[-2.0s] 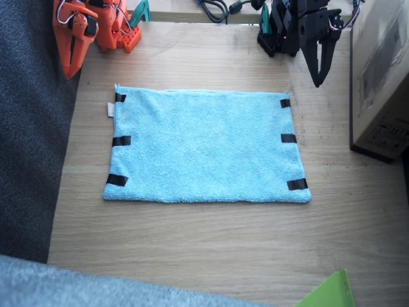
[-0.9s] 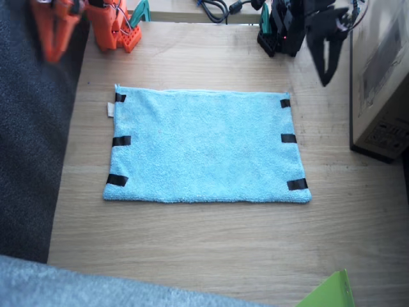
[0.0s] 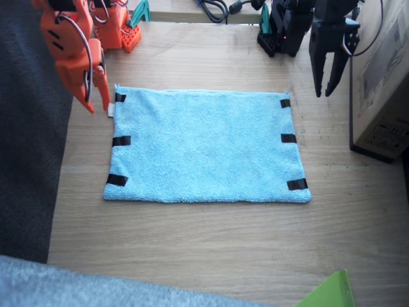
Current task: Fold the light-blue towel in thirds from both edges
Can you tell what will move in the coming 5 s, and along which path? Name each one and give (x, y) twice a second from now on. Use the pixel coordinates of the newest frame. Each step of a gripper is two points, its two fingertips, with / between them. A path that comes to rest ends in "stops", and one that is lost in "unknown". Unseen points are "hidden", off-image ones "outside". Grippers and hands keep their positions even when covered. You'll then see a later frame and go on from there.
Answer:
left gripper: (92, 113)/(105, 109) (103, 120)/(118, 116) (108, 124)/(124, 119) (112, 127)/(126, 121) (116, 130)/(127, 123) (116, 130)/(127, 123) (116, 130)/(127, 123) (116, 130)/(127, 123) (116, 130)/(127, 124) stops
right gripper: (318, 97)/(327, 97) (316, 97)/(328, 97) (314, 97)/(327, 97) (309, 99)/(322, 99) (304, 100)/(318, 100) (296, 111)/(310, 113) (287, 121)/(302, 125) (285, 124)/(299, 128) (284, 125)/(297, 128) (284, 125)/(294, 127) (284, 125)/(291, 125)

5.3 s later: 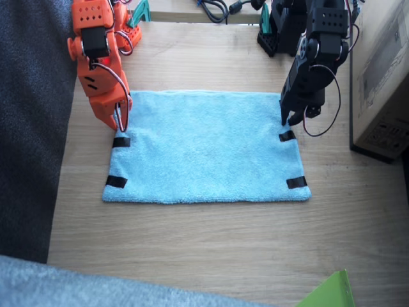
light-blue towel: (205, 147) (205, 147) (208, 146) (218, 146) (227, 147) (231, 147) (234, 146) (235, 145) (235, 145) (232, 145) (220, 146)
left gripper: (116, 130)/(123, 126) (117, 128)/(125, 124) (127, 119)/(133, 115) (149, 115)/(155, 110) (175, 118)/(180, 111) (191, 119)/(195, 112) (203, 112)/(209, 101) (193, 116)/(203, 102) (168, 129)/(181, 117) (149, 139)/(164, 127) (145, 136)/(162, 124)
right gripper: (284, 125)/(289, 125) (284, 125)/(289, 125) (284, 125)/(289, 125) (284, 125)/(289, 125) (284, 125)/(289, 125) (284, 125)/(289, 125) (284, 125)/(289, 125) (283, 120)/(289, 120) (281, 111)/(288, 112) (268, 103)/(275, 104) (244, 103)/(250, 106)

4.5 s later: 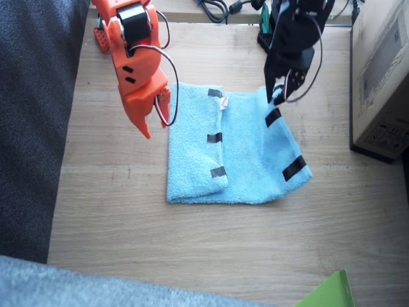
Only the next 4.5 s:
light-blue towel: (232, 145) (220, 146) (212, 145) stops
left gripper: (149, 139)/(164, 127) (145, 136)/(162, 124) (139, 137)/(157, 127) (137, 136)/(154, 127) (117, 120)/(135, 116) (91, 101)/(111, 101) (72, 85)/(87, 87) (68, 80)/(73, 81) stops
right gripper: (268, 103)/(275, 104) (244, 103)/(250, 106) (220, 109)/(226, 113) (219, 99)/(230, 112) (254, 93)/(268, 102) (299, 89)/(313, 90) (326, 87)/(339, 83) (325, 87)/(333, 85) (325, 87)/(327, 86) (325, 87)/(327, 86)

